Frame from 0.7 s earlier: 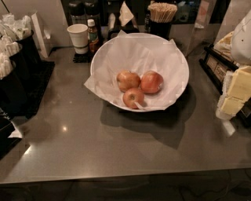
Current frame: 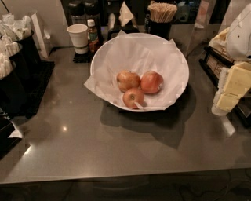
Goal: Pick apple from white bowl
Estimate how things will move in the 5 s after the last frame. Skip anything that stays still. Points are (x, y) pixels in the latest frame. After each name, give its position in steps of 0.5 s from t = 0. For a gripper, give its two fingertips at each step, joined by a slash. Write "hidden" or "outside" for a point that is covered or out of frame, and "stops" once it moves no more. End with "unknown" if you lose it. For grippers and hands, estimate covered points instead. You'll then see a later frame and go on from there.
white gripper with yellow fingers: (210, 44)/(218, 113) (194, 41)/(203, 103) (178, 38)/(188, 93) (172, 40)/(181, 91) (163, 43)/(172, 90) (152, 49)/(163, 88) (145, 55)/(156, 87) (142, 62)/(154, 89) (140, 64)/(155, 92) (137, 65)/(155, 95) (135, 66)/(155, 97)

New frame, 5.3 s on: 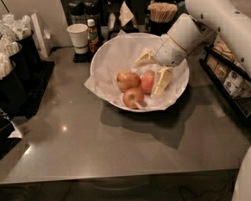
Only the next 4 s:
red apple: (152, 82) (152, 82) (152, 82) (152, 83) (151, 83) (152, 84) (157, 80) (165, 75) (172, 70)
white gripper with yellow fingers: (135, 66)/(154, 97) (135, 69)/(157, 99) (136, 71)/(158, 101) (138, 73)/(158, 101) (140, 75)/(158, 100) (140, 78)/(158, 98) (147, 74)/(160, 95) (156, 66)/(162, 90) (166, 59)/(165, 85)

